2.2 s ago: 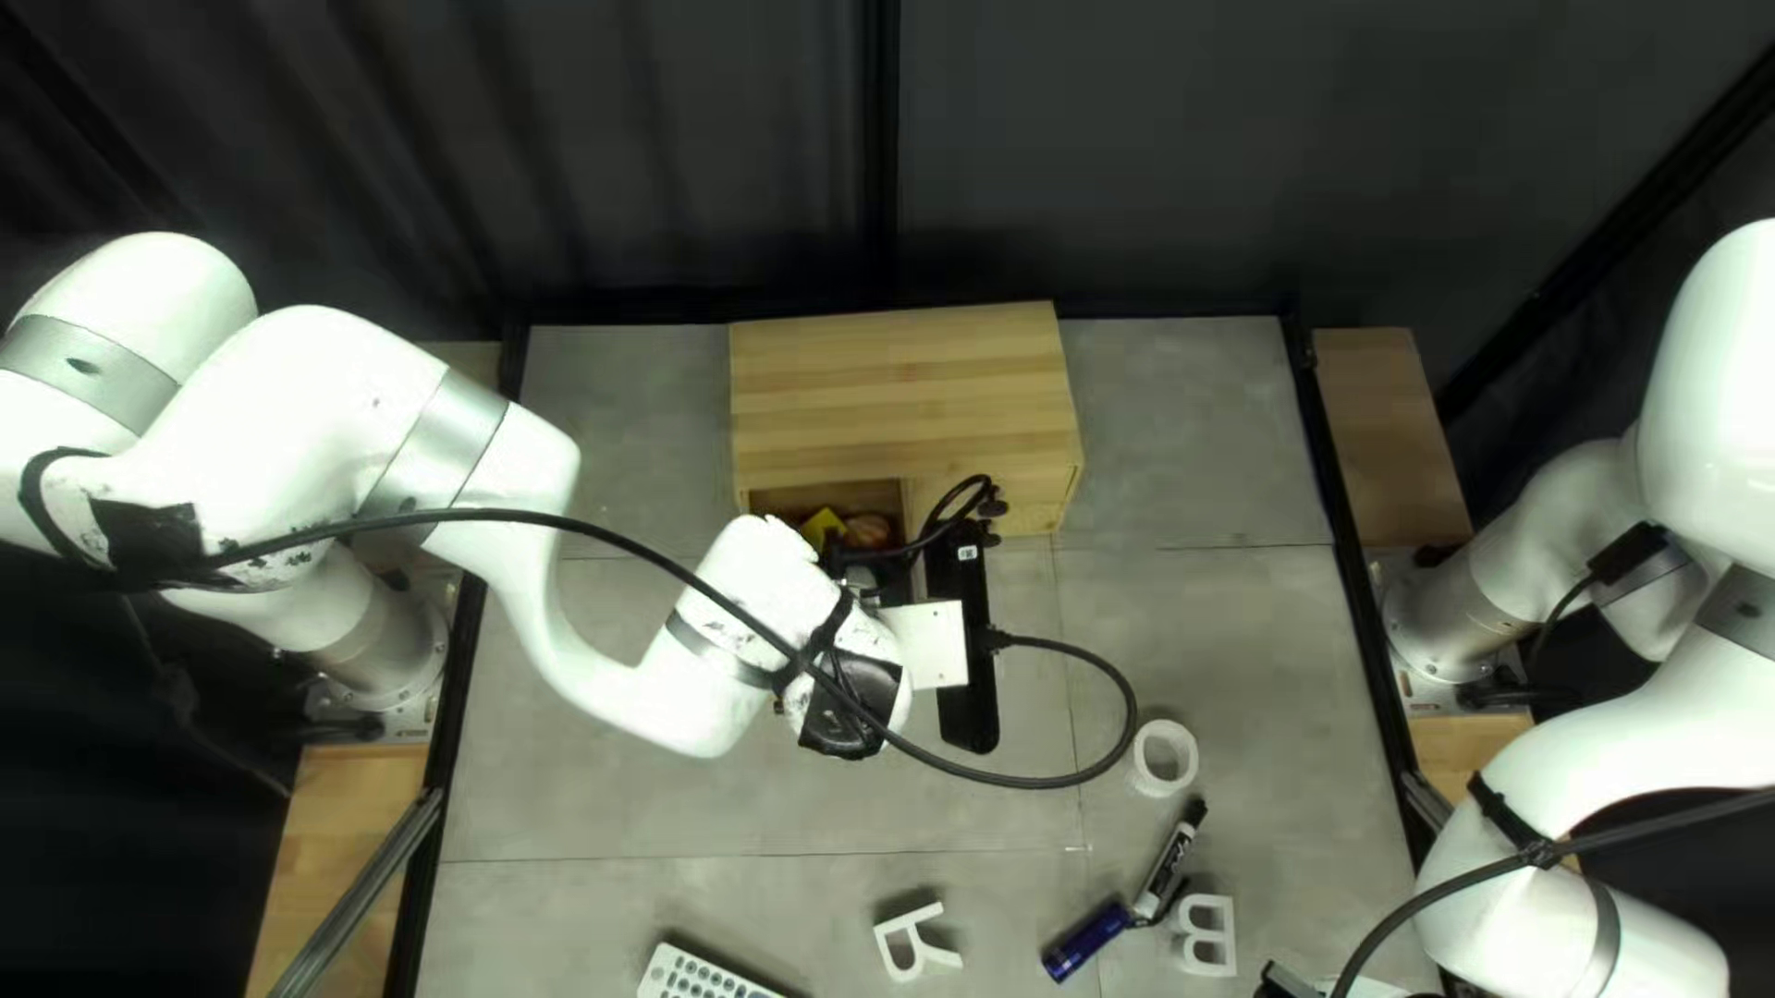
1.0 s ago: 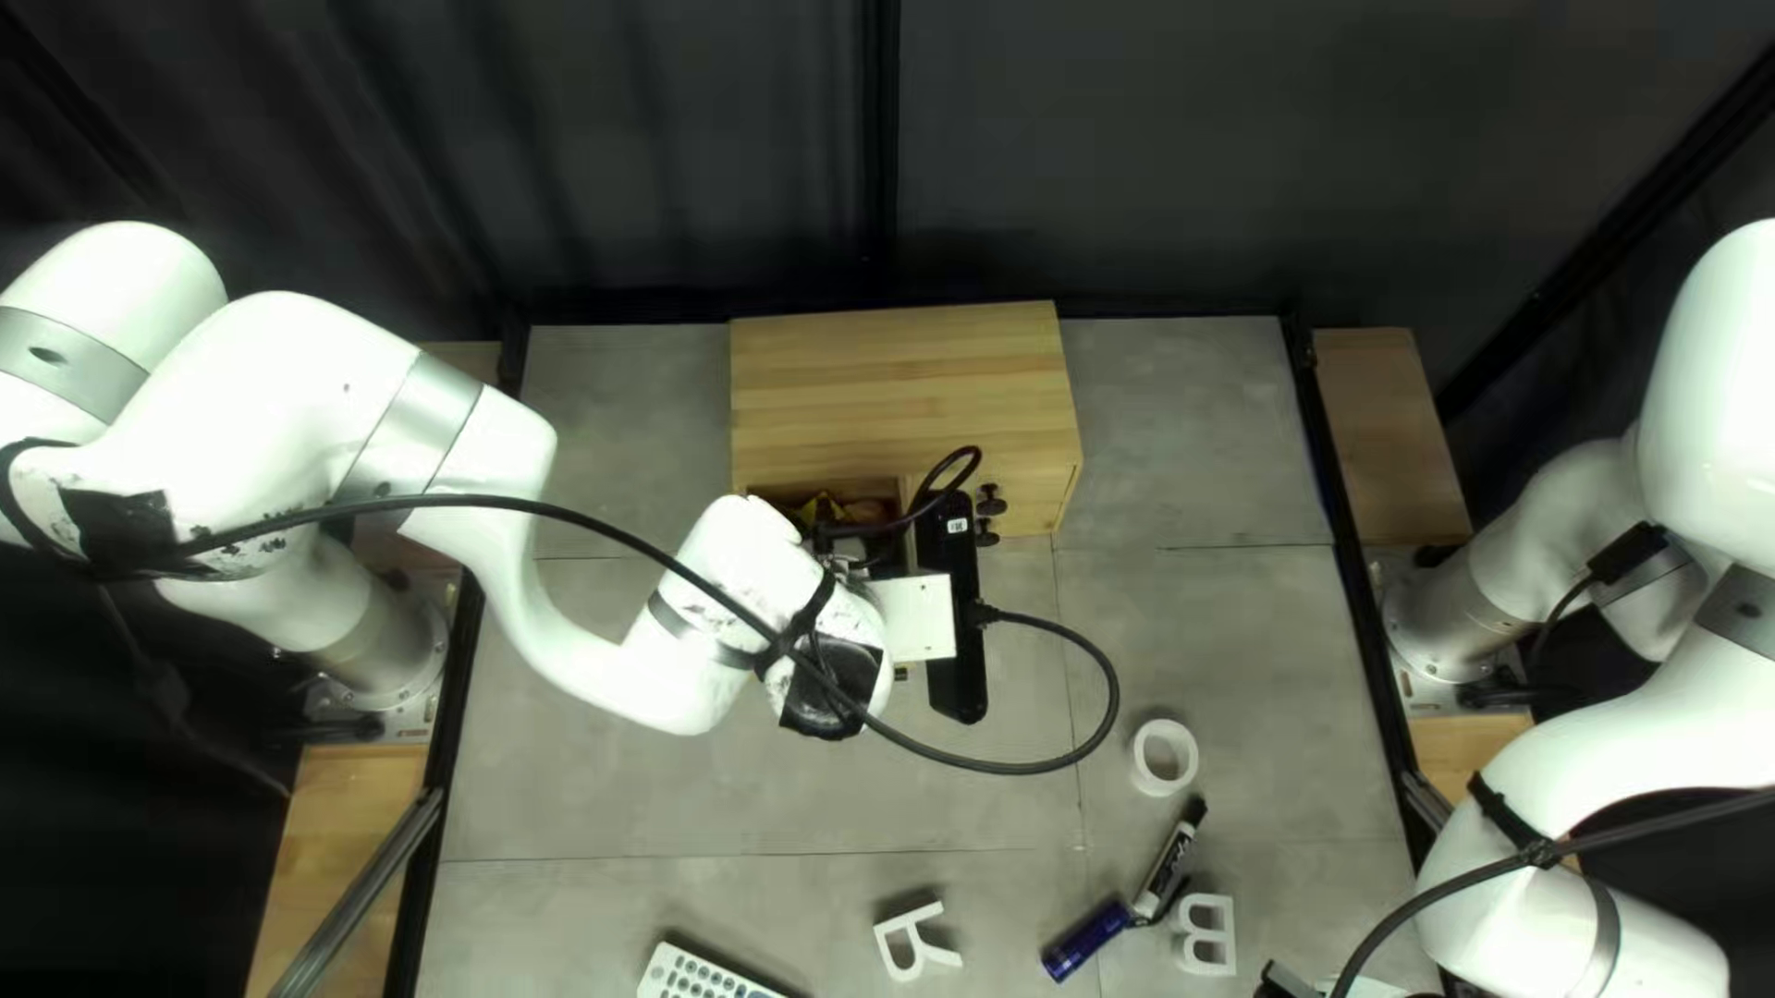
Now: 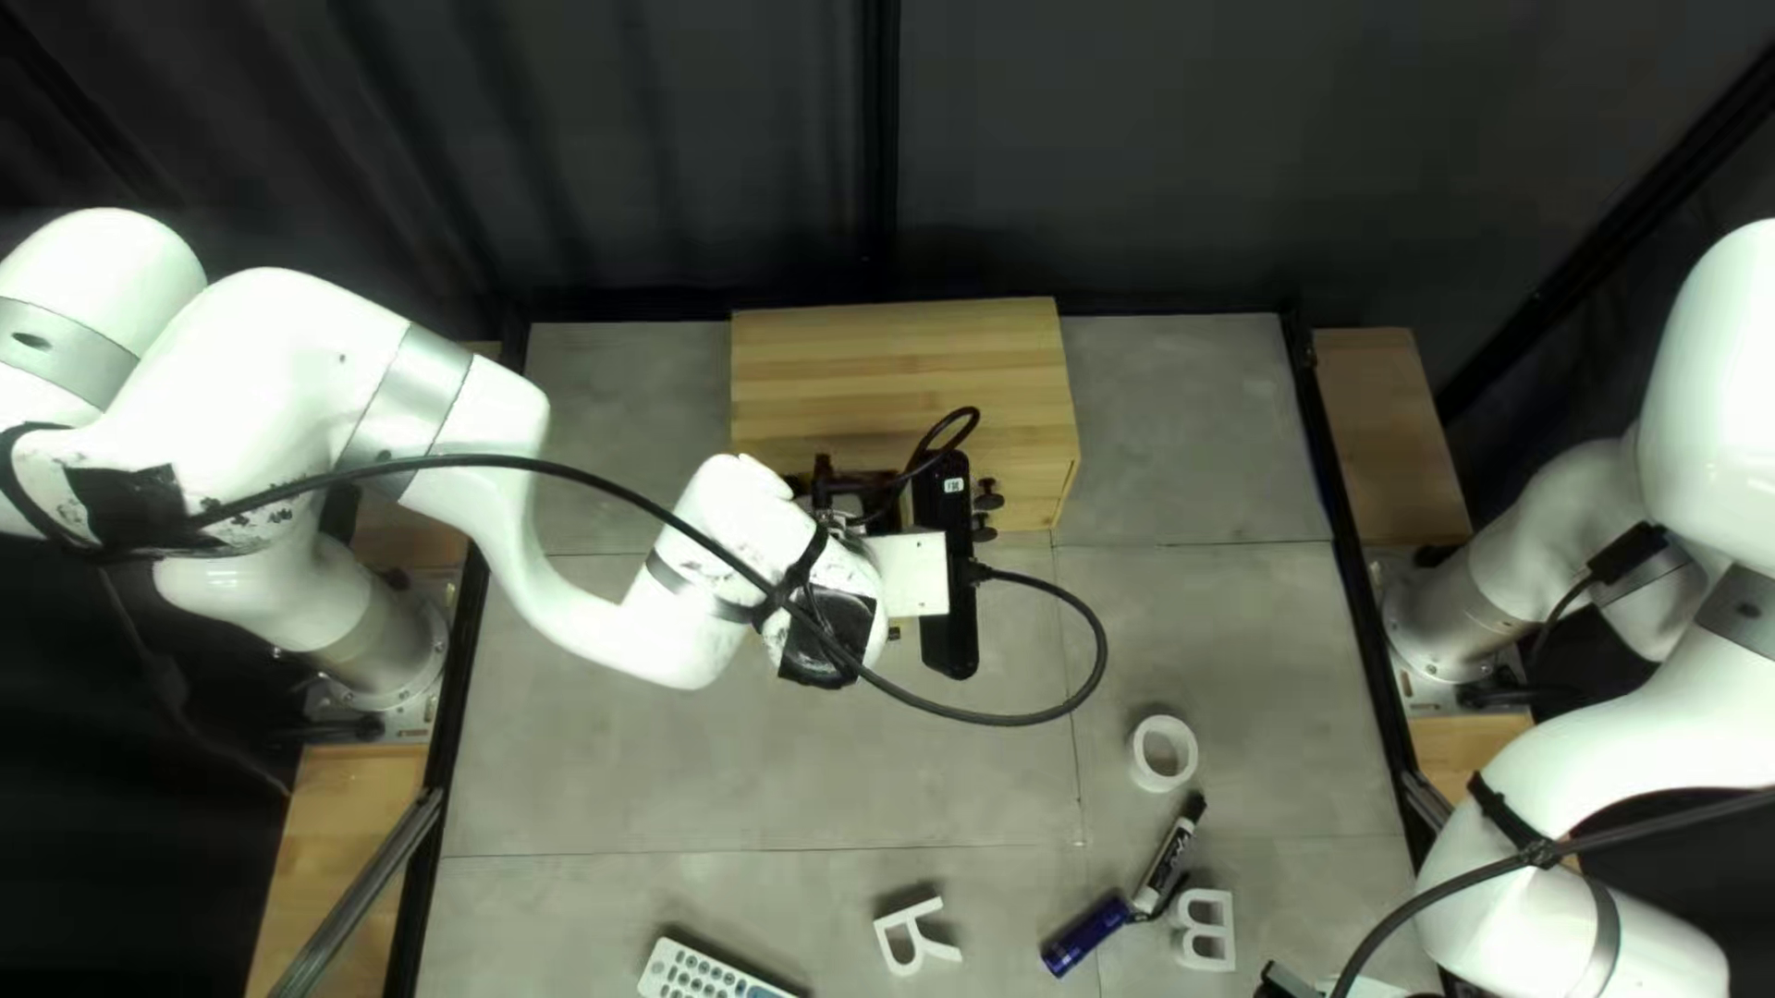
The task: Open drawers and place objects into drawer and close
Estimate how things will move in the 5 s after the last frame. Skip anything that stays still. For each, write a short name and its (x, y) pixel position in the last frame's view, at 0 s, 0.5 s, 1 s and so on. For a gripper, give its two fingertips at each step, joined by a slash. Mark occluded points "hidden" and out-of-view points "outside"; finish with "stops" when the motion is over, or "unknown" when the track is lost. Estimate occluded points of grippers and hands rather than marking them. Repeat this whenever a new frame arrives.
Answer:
left gripper: (826, 571)/(826, 593) (826, 563)/(826, 608) (825, 563)/(825, 636) (824, 563)/(823, 651) (824, 563)/(822, 651) (824, 563)/(821, 651) (826, 560)/(824, 649) (826, 554)/(824, 640) (826, 554)/(824, 638) (826, 544)/(824, 627) (826, 532)/(824, 615)

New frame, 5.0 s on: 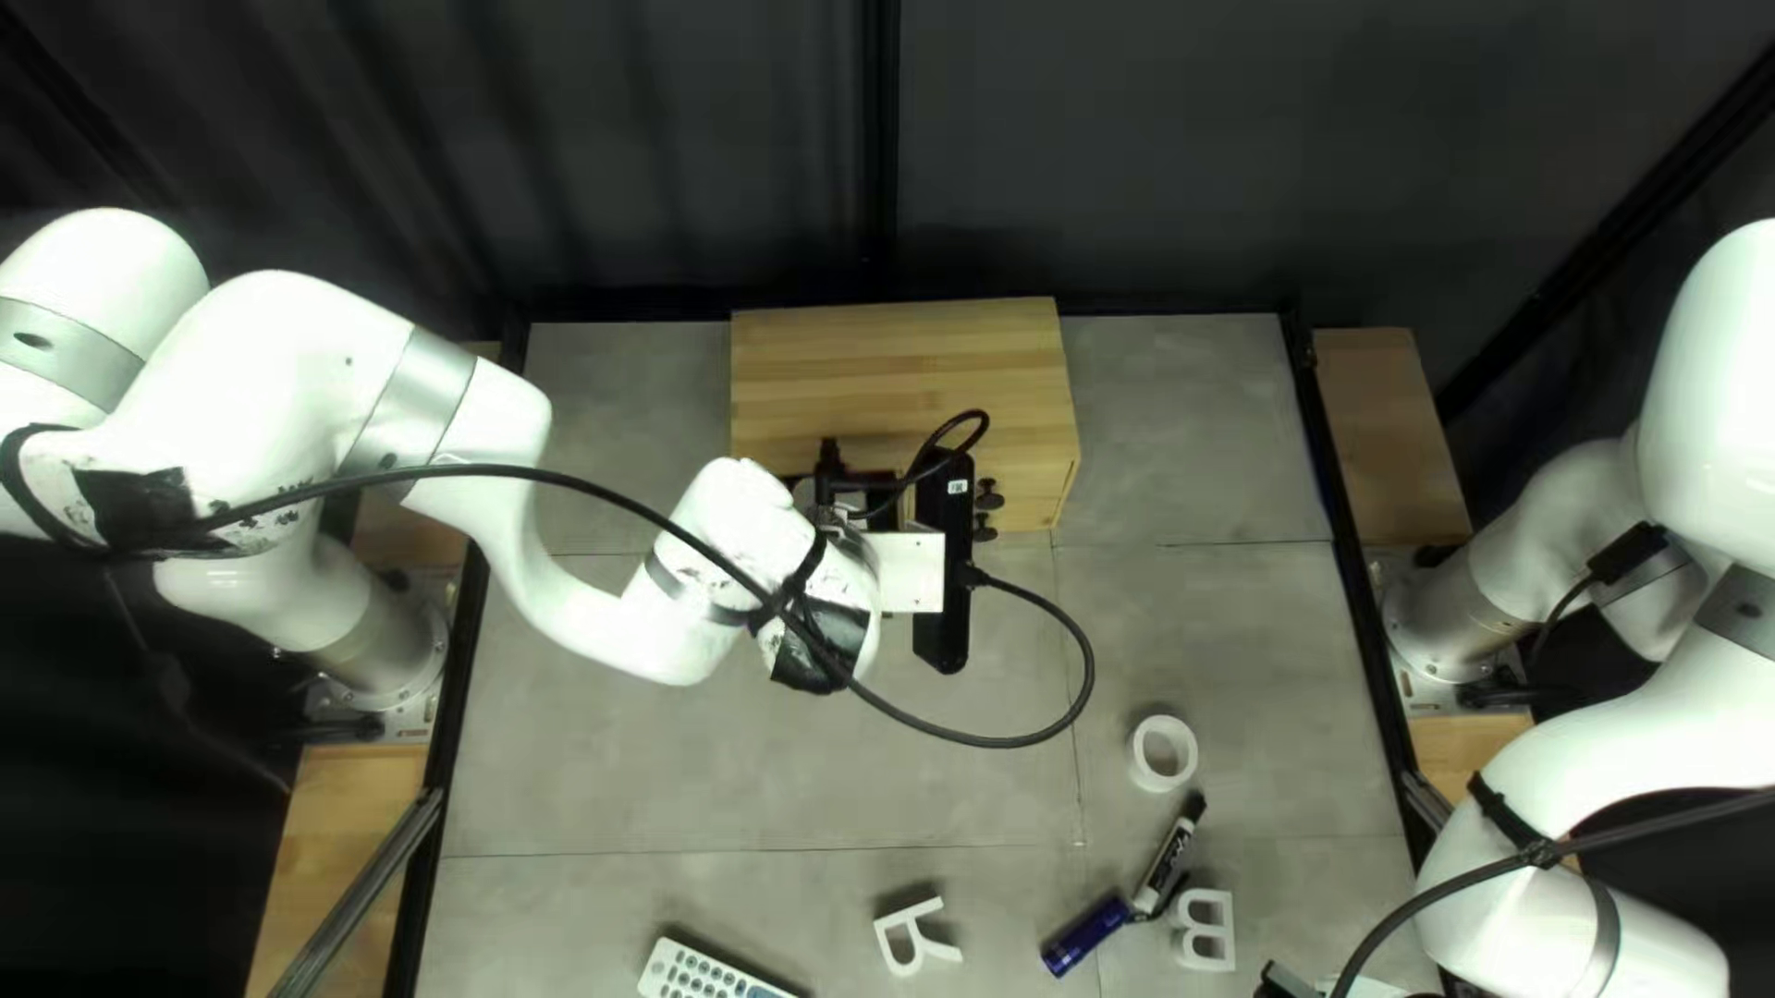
left gripper: (826, 532)/(824, 615) (826, 517)/(824, 600) (824, 506)/(824, 589) (824, 496)/(824, 579) (824, 487)/(824, 570) (824, 479)/(824, 562) (824, 471)/(824, 555) (824, 467)/(824, 550) (824, 465)/(824, 548) (817, 468)/(816, 552) (782, 496)/(778, 580)

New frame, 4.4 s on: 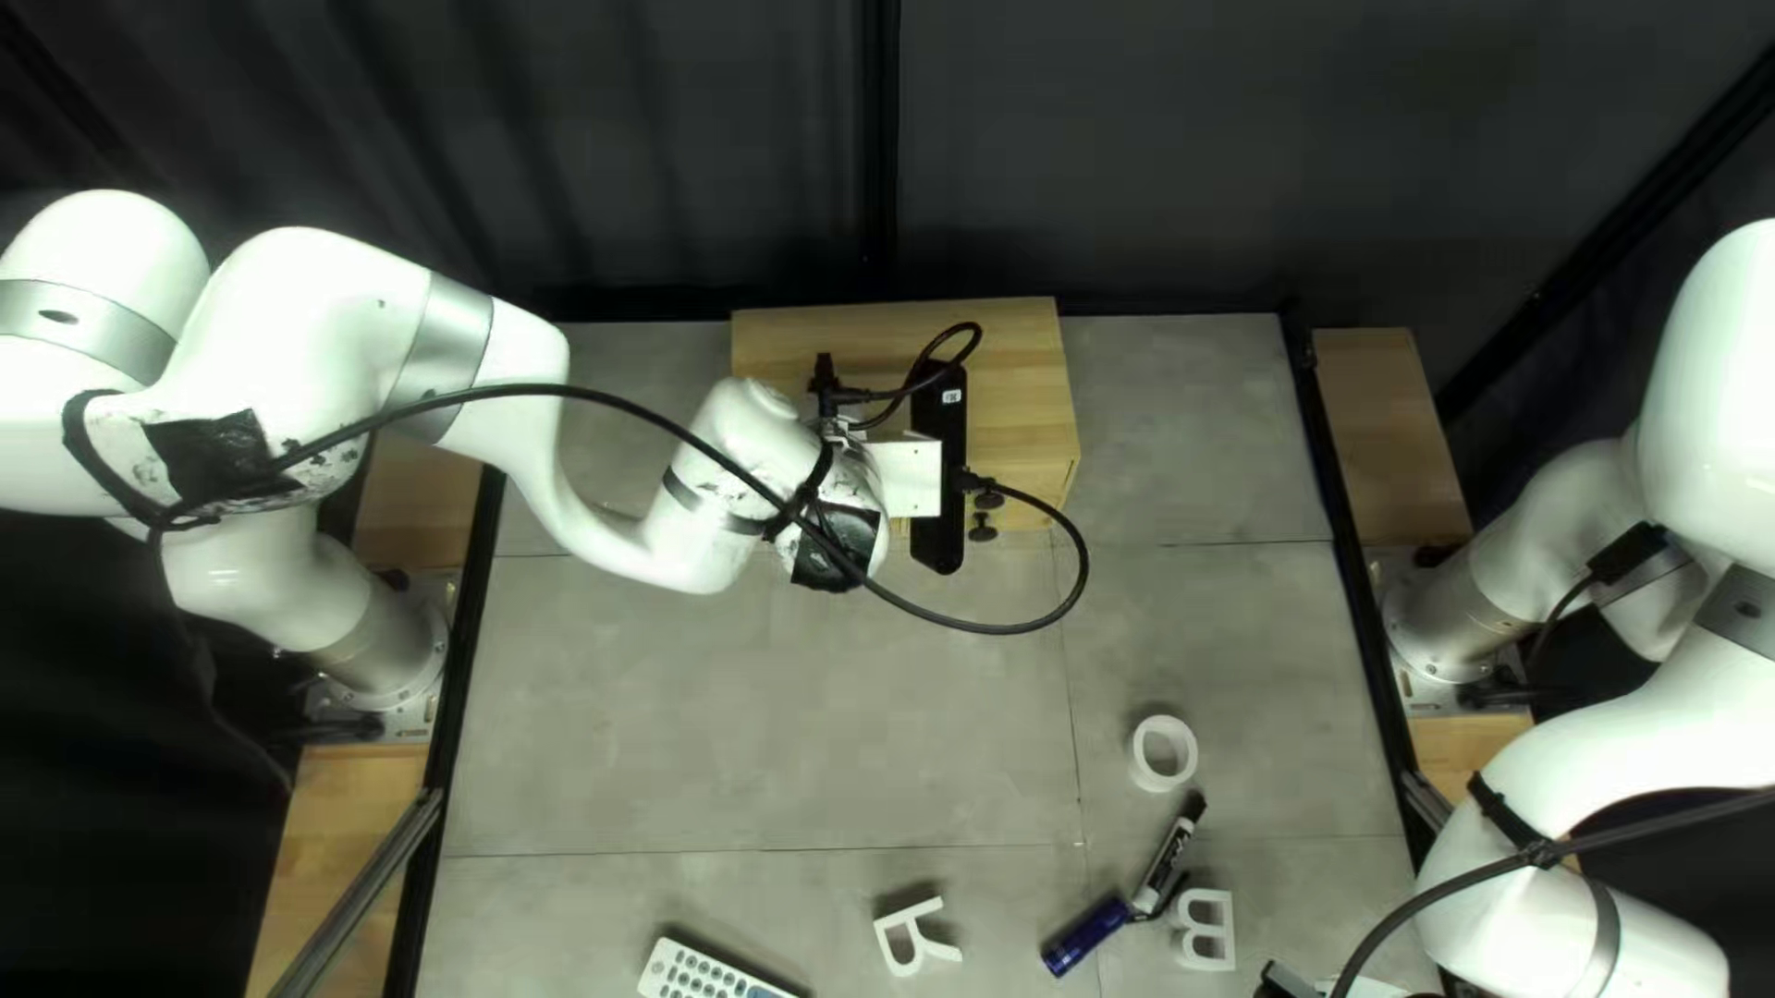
left gripper: (824, 463)/(824, 546) (789, 490)/(785, 575) (754, 517)/(747, 603) (657, 635)/(630, 721) (525, 838)/(486, 919) (479, 927)/(428, 996) (477, 943)/(422, 996) stops
right gripper: (1268, 967)/(1359, 996) (1268, 967)/(1359, 996) (1268, 967)/(1359, 996) (1268, 967)/(1359, 996) (1268, 967)/(1359, 996) (1268, 967)/(1359, 996) (1268, 967)/(1359, 996) (1250, 941)/(1342, 974) (1164, 806)/(1260, 855) (1096, 677)/(1196, 718) (1072, 648)/(1172, 683)

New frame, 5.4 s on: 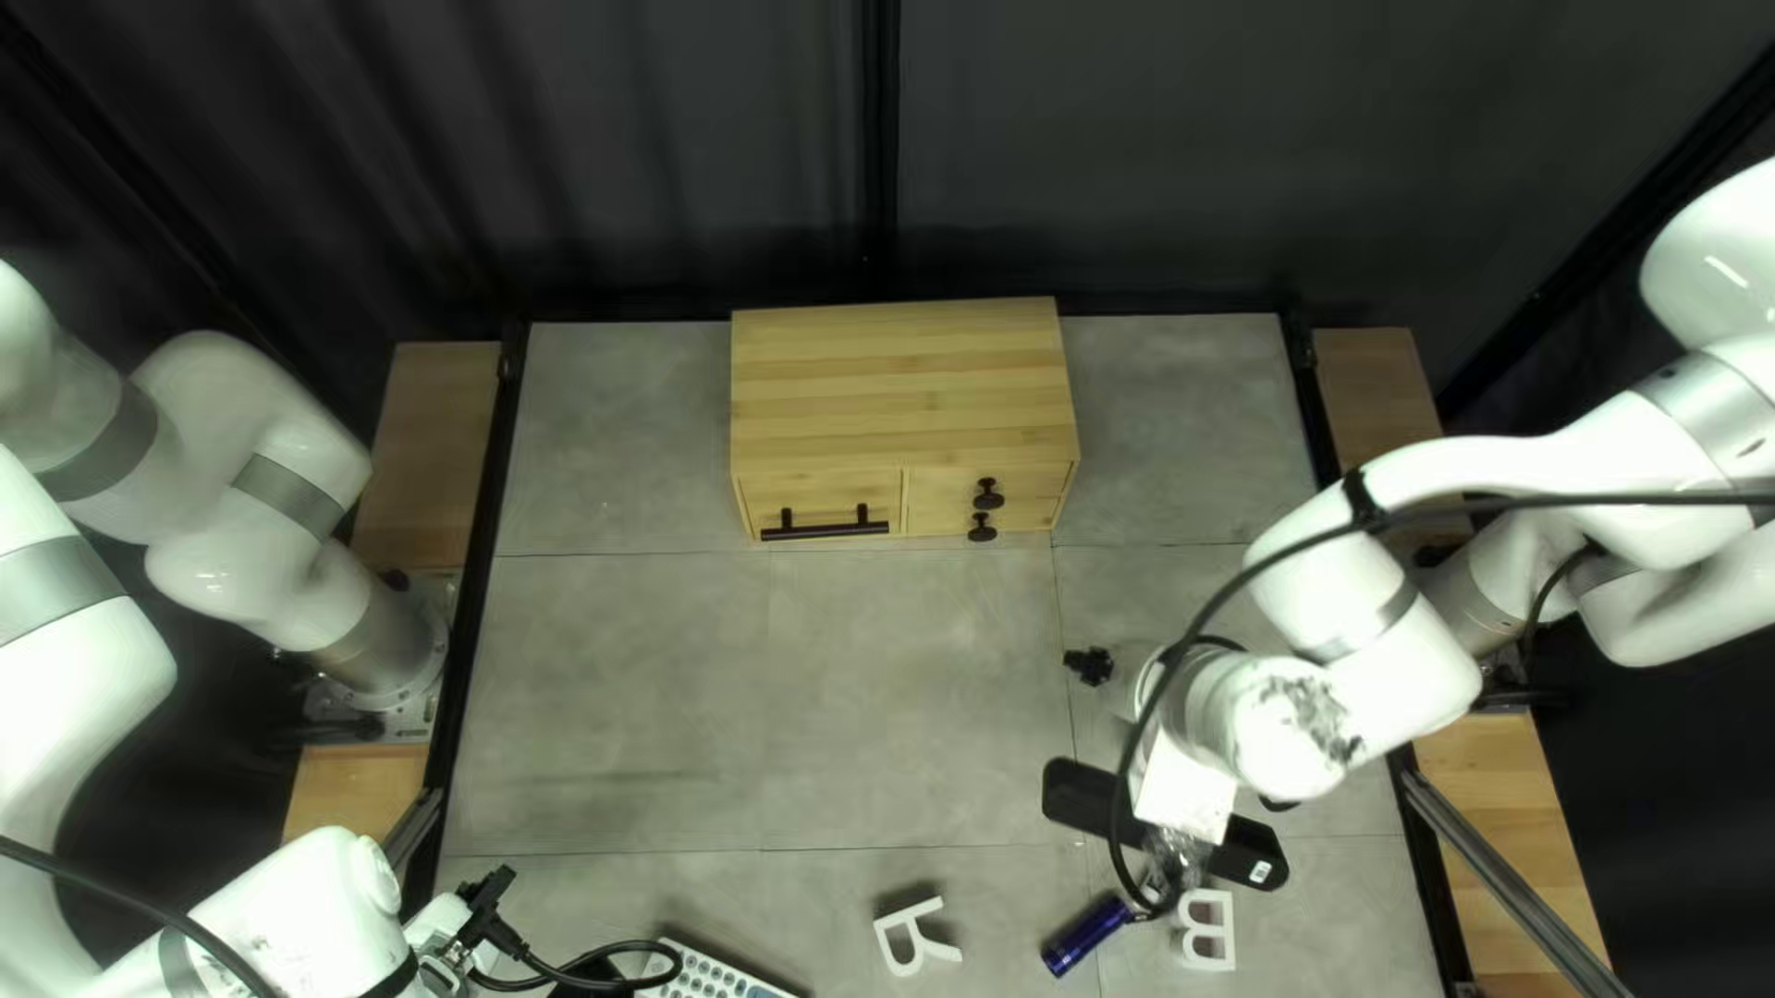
right gripper: (1068, 657)/(1168, 688) (1029, 616)/(1128, 638) (991, 580)/(1090, 593) (966, 569)/(1063, 577) (955, 557)/(1052, 564) (944, 545)/(1041, 551) (941, 539)/(1037, 544) (943, 535)/(1037, 541) (953, 535)/(1025, 539) (964, 535)/(1012, 537) (974, 535)/(998, 535)

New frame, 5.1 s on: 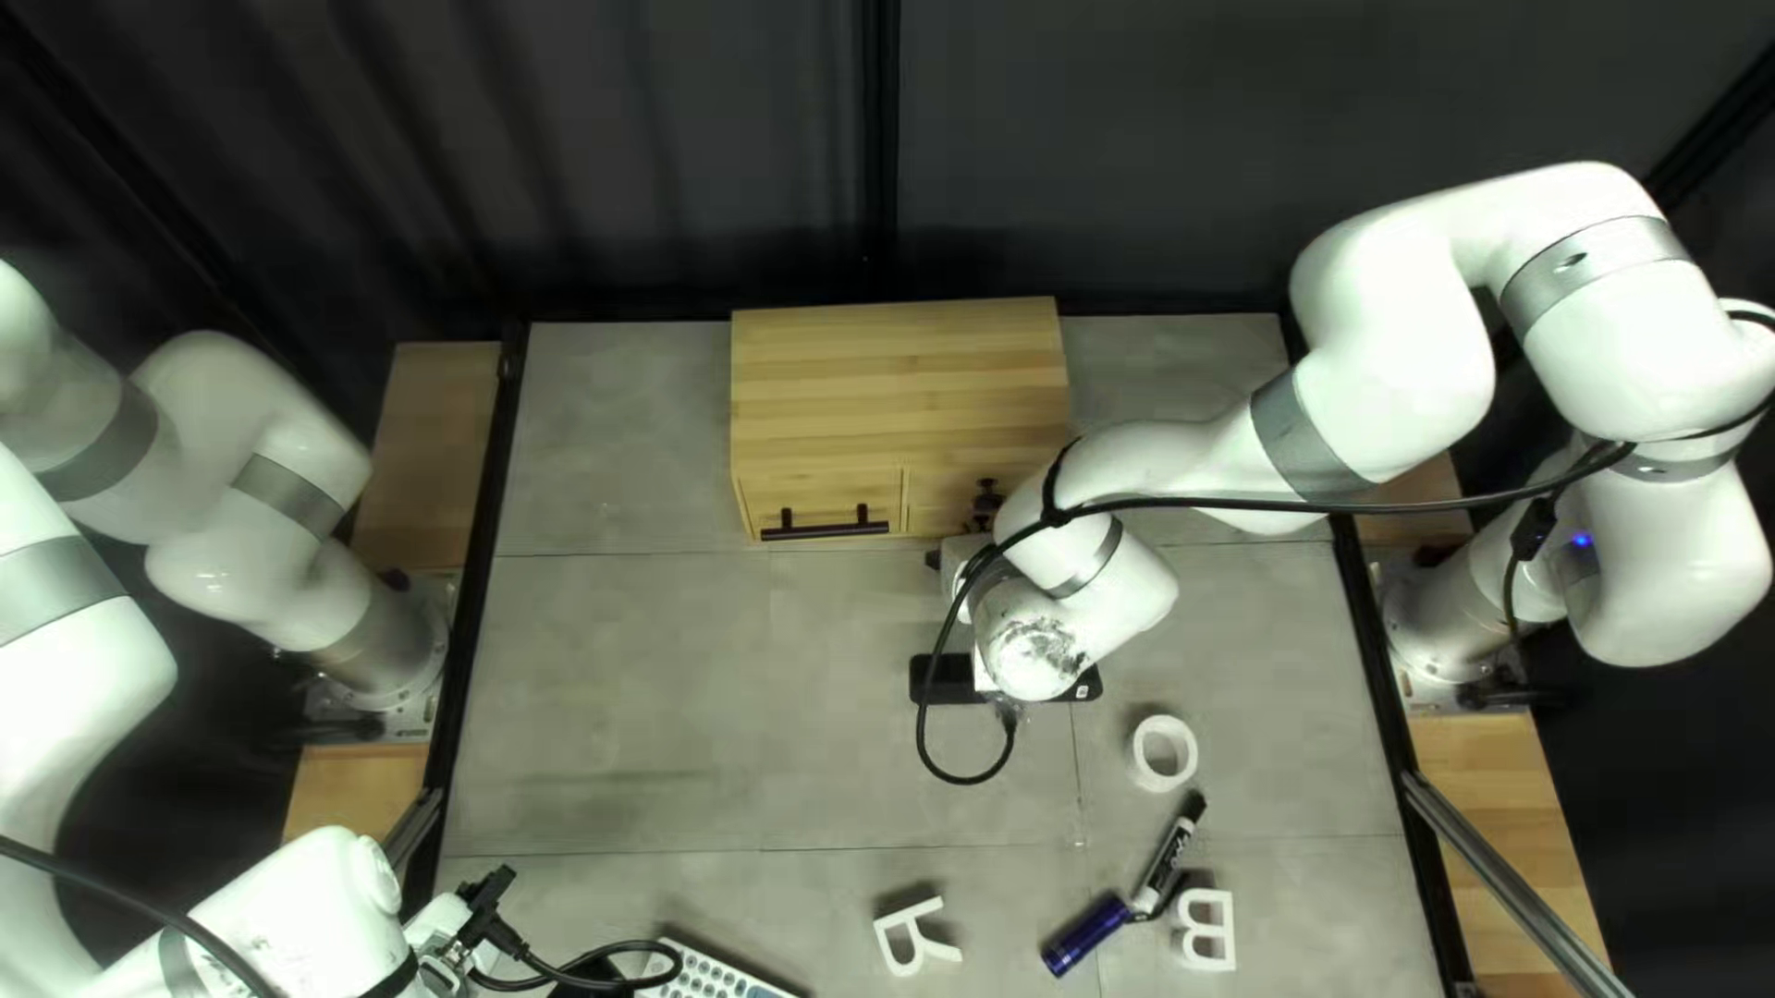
wooden drawer with black knob: (976, 474) (976, 478) (976, 482) (976, 488) (976, 493) (977, 499) (978, 505) (979, 511) (979, 517) (979, 525) (981, 536)
right gripper: (976, 535)/(996, 535) (976, 539)/(996, 539) (976, 543)/(995, 543) (975, 549)/(994, 549) (973, 554)/(993, 554) (973, 560)/(993, 560) (973, 566)/(993, 566) (973, 572)/(993, 572) (973, 580)/(993, 580) (976, 587)/(995, 587) (978, 600)/(997, 600)

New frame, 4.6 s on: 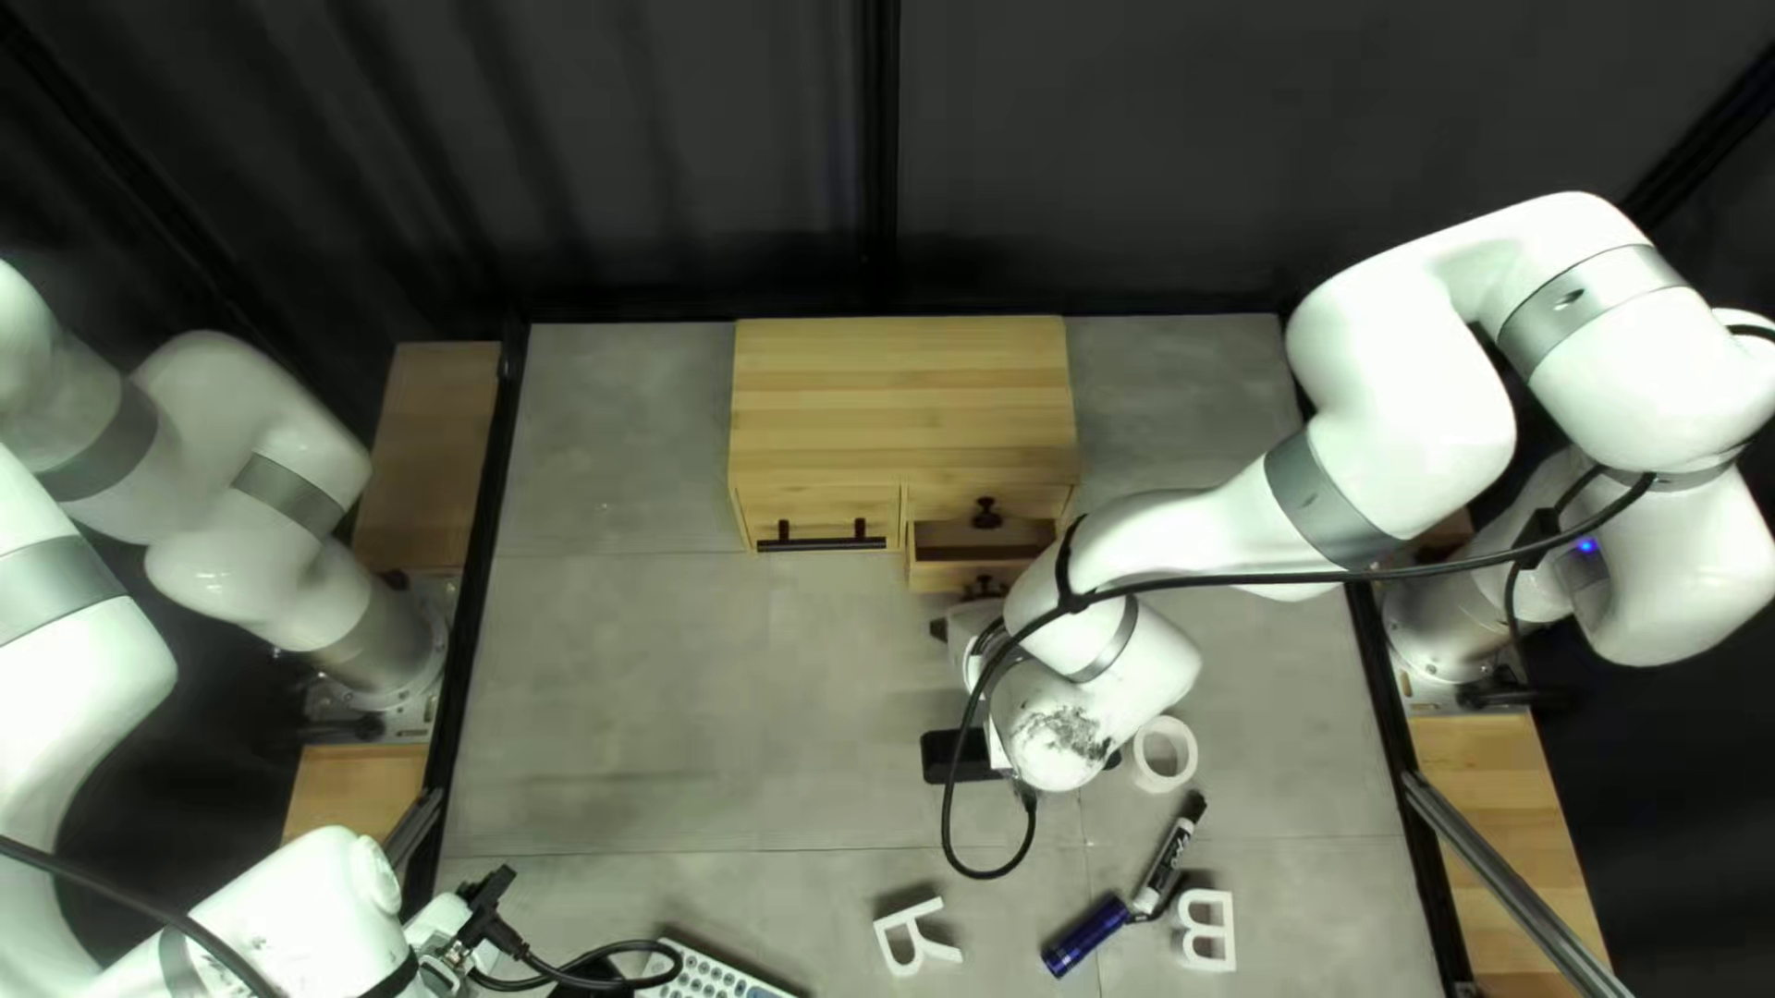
wooden drawer with black knob: (979, 527) (981, 538) (983, 549) (984, 561) (986, 572) (987, 583) (989, 592) (990, 601) stops
right gripper: (976, 588)/(996, 588) (978, 603)/(998, 603) (980, 617)/(999, 617) (981, 630)/(1001, 630) (983, 642)/(1002, 642) (985, 655)/(1004, 655) (985, 666)/(1004, 666) (985, 676)/(1004, 676) (985, 686)/(1004, 686) (985, 690)/(1004, 690) (957, 706)/(1041, 704)

